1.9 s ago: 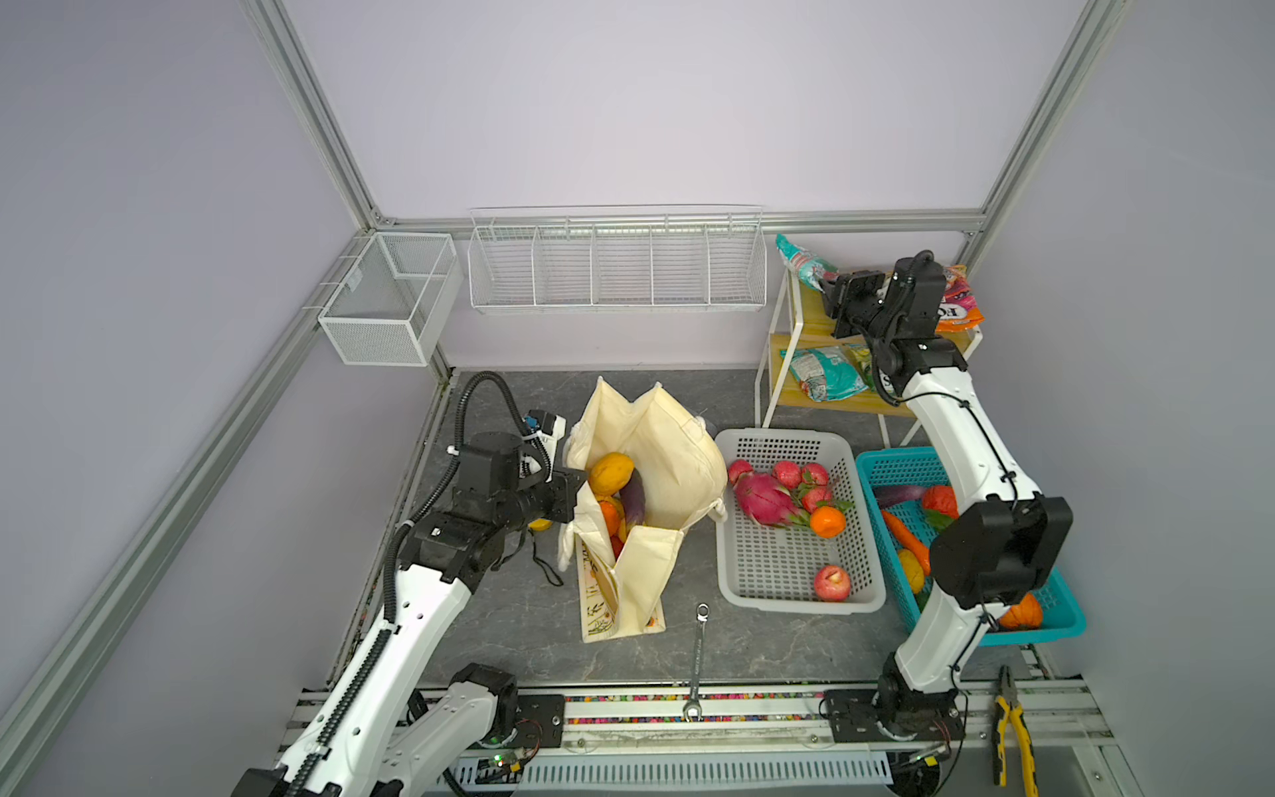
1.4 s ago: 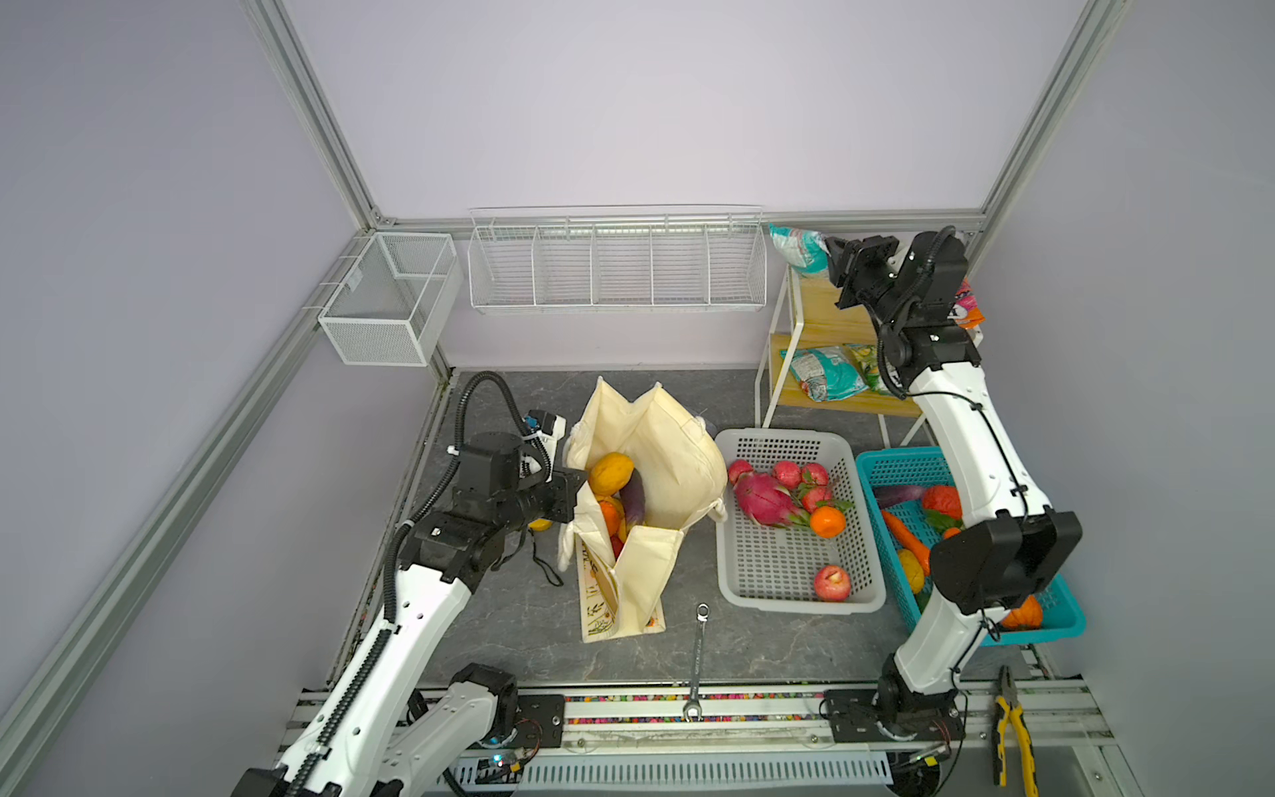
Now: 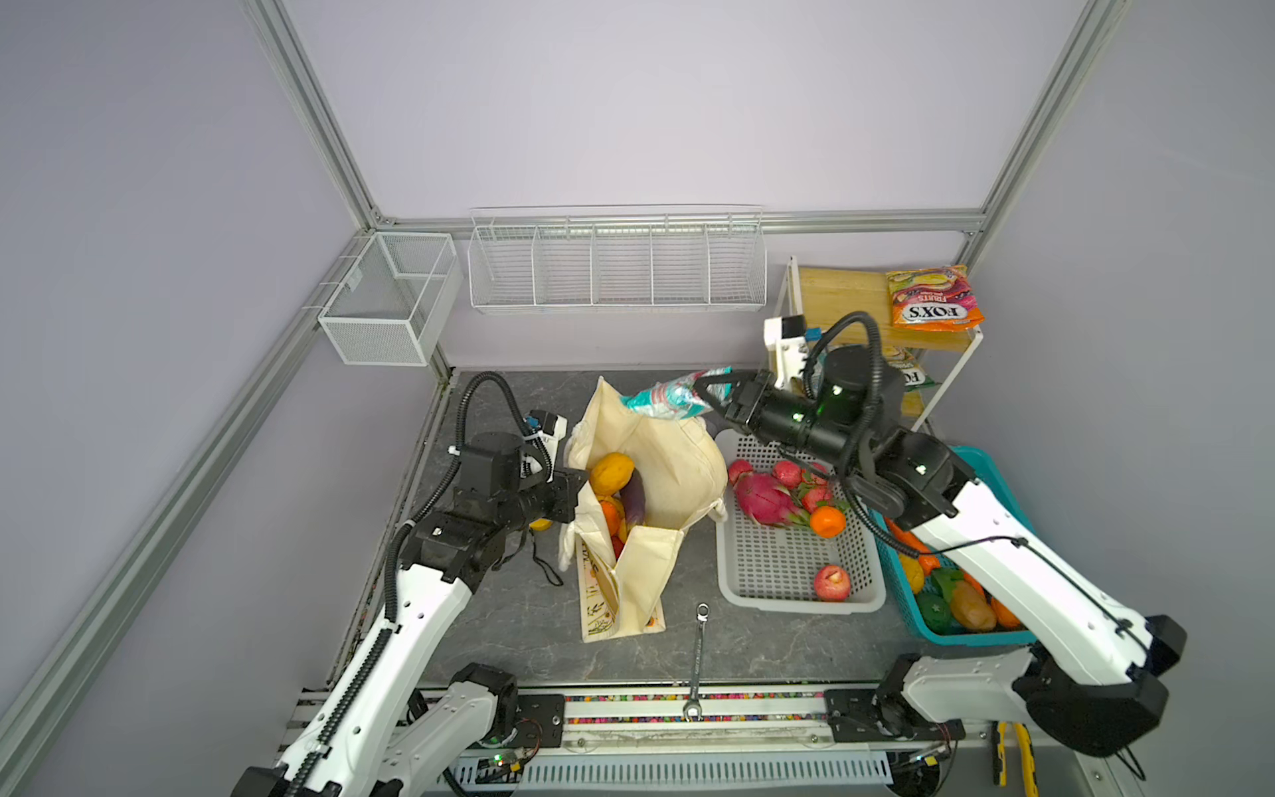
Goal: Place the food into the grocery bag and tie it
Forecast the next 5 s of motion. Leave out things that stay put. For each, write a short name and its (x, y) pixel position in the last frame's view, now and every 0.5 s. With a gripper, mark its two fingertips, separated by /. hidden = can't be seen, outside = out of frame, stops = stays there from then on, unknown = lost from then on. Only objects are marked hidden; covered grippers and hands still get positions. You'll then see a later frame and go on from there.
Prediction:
teal snack packet: (671, 397) (641, 460) (623, 482) (624, 501) (635, 507) (644, 493) (643, 489) (635, 491) (632, 495) stops
robot's left gripper: (584, 475)/(586, 475) (584, 475)/(586, 475) (584, 475)/(586, 475) (584, 475)/(586, 475) (583, 475)/(585, 475) (582, 475)/(583, 475) (580, 475)/(582, 475) (577, 474)/(579, 474) (566, 453)/(568, 453) (571, 476)/(573, 476) (550, 473)/(577, 473)
robot's right gripper: (695, 383)/(696, 384) (654, 446)/(656, 447) (618, 457)/(620, 456) (610, 495)/(613, 493) (612, 512)/(642, 496) (617, 473)/(666, 440) (726, 442)/(779, 436) (697, 480)/(708, 479) (662, 461)/(665, 460) (662, 484)/(664, 483) (660, 491)/(663, 489)

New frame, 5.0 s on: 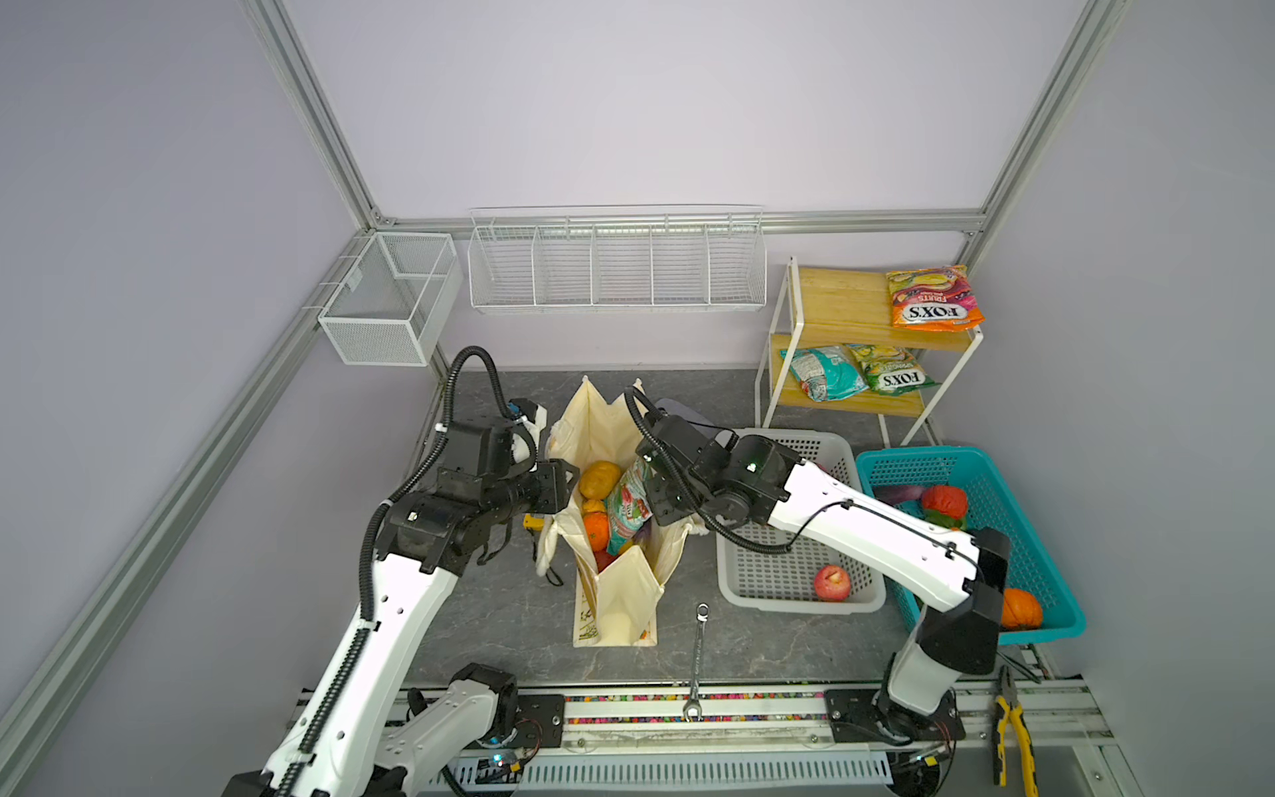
robot's left gripper: (550, 473)/(577, 473) (467, 480)/(516, 470) (487, 546)/(520, 528) (518, 538)/(542, 524) (532, 535)/(553, 523) (541, 531)/(549, 527) (501, 501)/(505, 499) (476, 479)/(480, 477) stops
robot's right gripper: (660, 491)/(663, 489) (661, 490)/(664, 489) (666, 493)/(669, 492) (669, 496)/(672, 495) (669, 496)/(672, 495) (668, 497)/(670, 495) (668, 497)/(671, 496) (662, 494)/(673, 489) (645, 474)/(683, 457) (701, 452)/(745, 441) (722, 482)/(755, 489)

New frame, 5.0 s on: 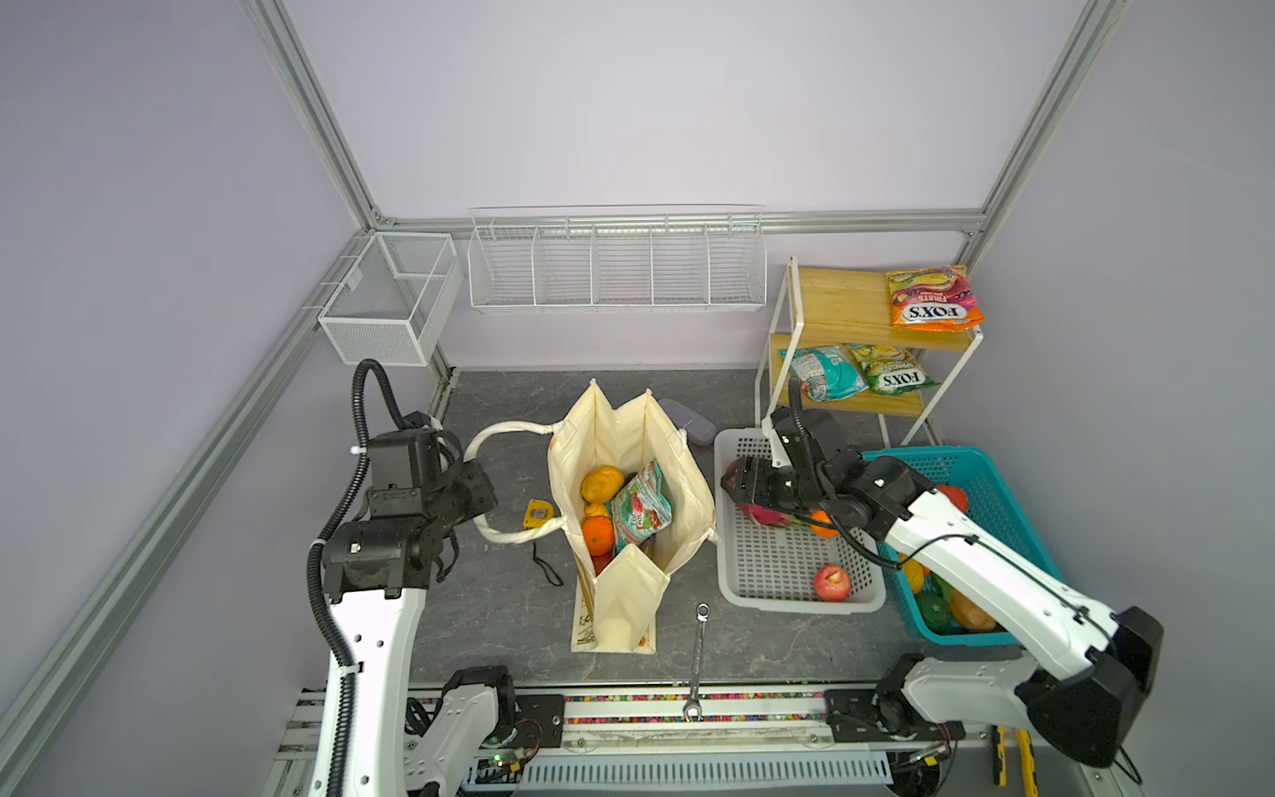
teal snack packet: (641, 506) (641, 506) (641, 506) (642, 506) (638, 508) (634, 517) (630, 538) (628, 550) (622, 557) (631, 545) (634, 540)
cream canvas tote bag: (626, 512) (626, 512) (626, 512) (625, 513) (619, 516) (614, 522) (609, 535) (608, 541) (608, 542) (617, 529) (621, 526)
robot's left gripper: (474, 481)/(478, 479) (474, 481)/(478, 479) (474, 481)/(478, 479) (475, 481)/(479, 479) (476, 460)/(479, 458) (517, 428)/(520, 427) (531, 422)/(533, 421) (580, 419)/(583, 418) (609, 424)/(611, 424) (625, 429)/(628, 429) (607, 433)/(634, 430)
robot's right gripper: (722, 482)/(755, 489) (691, 495)/(716, 503) (690, 505)/(704, 510) (701, 508)/(706, 510) (742, 489)/(745, 490) (707, 463)/(710, 463) (629, 483)/(633, 481) (599, 487)/(603, 485) (607, 445)/(610, 443) (613, 409)/(616, 408) (608, 422)/(611, 421)

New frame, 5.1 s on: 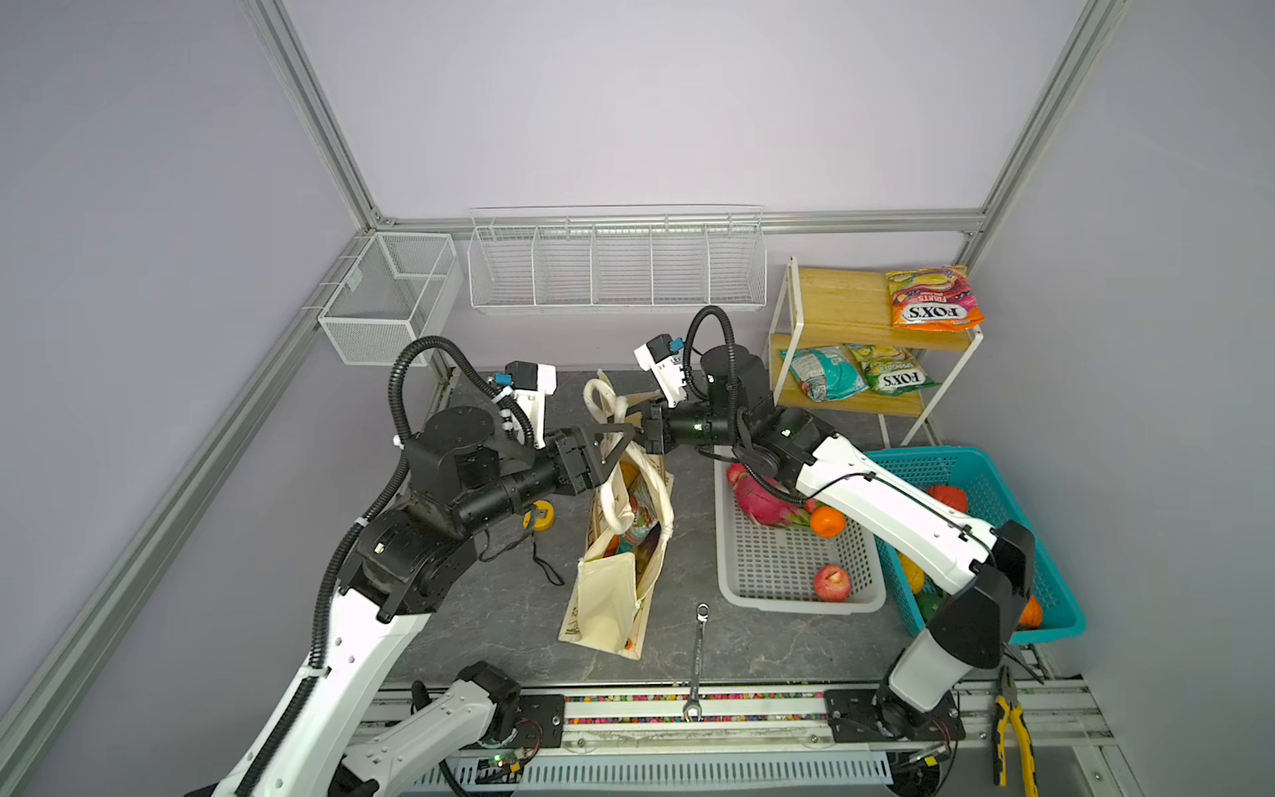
robot's left gripper: (601, 432)/(631, 430) (583, 428)/(604, 424) (594, 436)/(617, 430) (602, 434)/(624, 427) (615, 427)/(628, 423) (625, 428)/(628, 427) (623, 431)/(625, 430) (628, 421)/(631, 420) (639, 441)/(641, 441) (666, 419)/(668, 418) (670, 406)/(671, 405)
robot's right gripper: (608, 422)/(611, 420) (612, 426)/(615, 425) (609, 447)/(611, 446) (607, 459)/(609, 457) (610, 462)/(612, 461) (611, 468)/(614, 464) (623, 478)/(638, 463) (681, 474)/(694, 463) (682, 481)/(691, 474) (696, 471)/(703, 467) (682, 473)/(687, 466)

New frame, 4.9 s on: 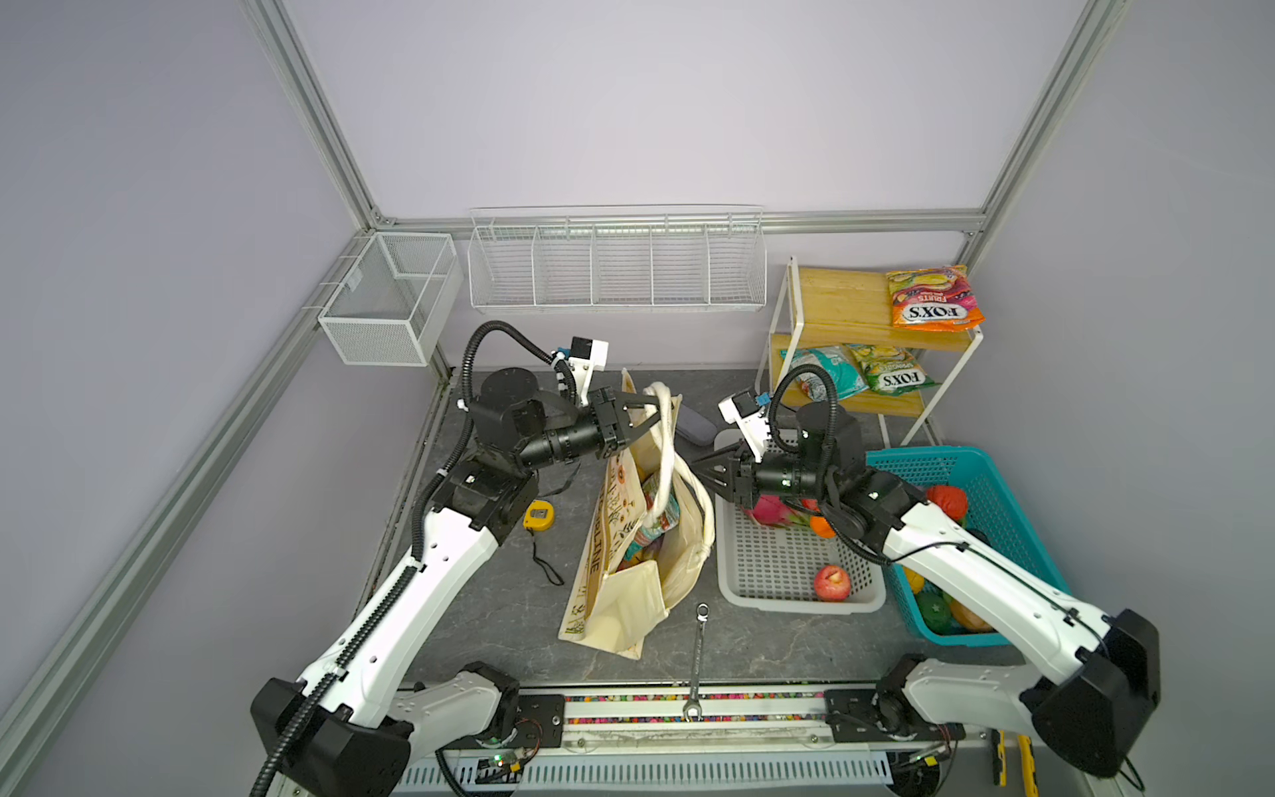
teal snack packet: (651, 524) (648, 527) (640, 534) (639, 534) (634, 534) (628, 534) (623, 542) (616, 544) hidden hidden hidden
cream canvas tote bag: (637, 524) (636, 524) (632, 524) (628, 524) (619, 525) (610, 526) (607, 526) (598, 526) stops
robot's left gripper: (669, 408)/(670, 406) (673, 407)/(673, 405) (673, 416)/(674, 415) (670, 418)/(671, 417) (670, 422)/(671, 421) (664, 423)/(665, 422) (657, 425)/(658, 424) (650, 427)/(651, 426) (635, 430)/(637, 429) (620, 430)/(621, 429) (604, 430)/(606, 430)
robot's right gripper: (686, 471)/(691, 465) (670, 497)/(673, 483) (648, 506)/(650, 482) (649, 504)/(649, 470) (654, 501)/(651, 458) (643, 503)/(639, 455) (618, 509)/(616, 462) (608, 507)/(608, 462) (587, 505)/(598, 460) stops

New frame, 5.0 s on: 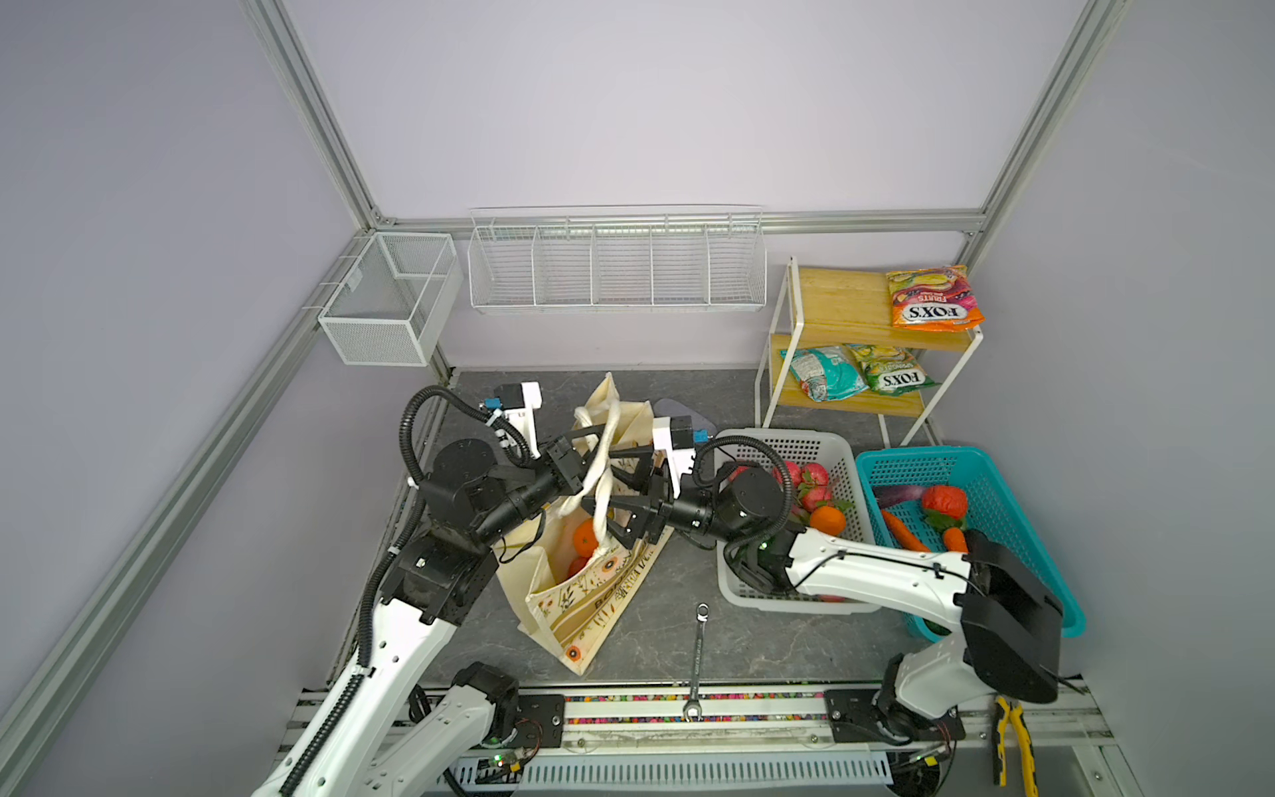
teal snack packet: hidden hidden hidden (614, 560) (617, 552) (626, 509) (636, 492) (637, 490) (637, 490) (637, 490) hidden
cream canvas tote bag: (592, 532) (590, 538) (590, 542) (591, 544) (596, 539) (611, 518) (622, 509) stops
robot's left gripper: (605, 430)/(606, 429) (617, 423)/(618, 423) (607, 421)/(609, 421) (610, 423)/(612, 423) (604, 412)/(606, 412) (588, 393)/(589, 392) (561, 417)/(563, 417) (556, 438)/(557, 437) stops
robot's right gripper: (582, 500)/(593, 459) (582, 491)/(592, 452) (583, 481)/(586, 468) (594, 482)/(595, 479) (621, 477)/(623, 474) (651, 454)/(653, 452) (677, 452)/(680, 450) (700, 448)/(703, 446) (664, 456)/(677, 440) (654, 445)/(674, 413) (639, 460)/(651, 423)

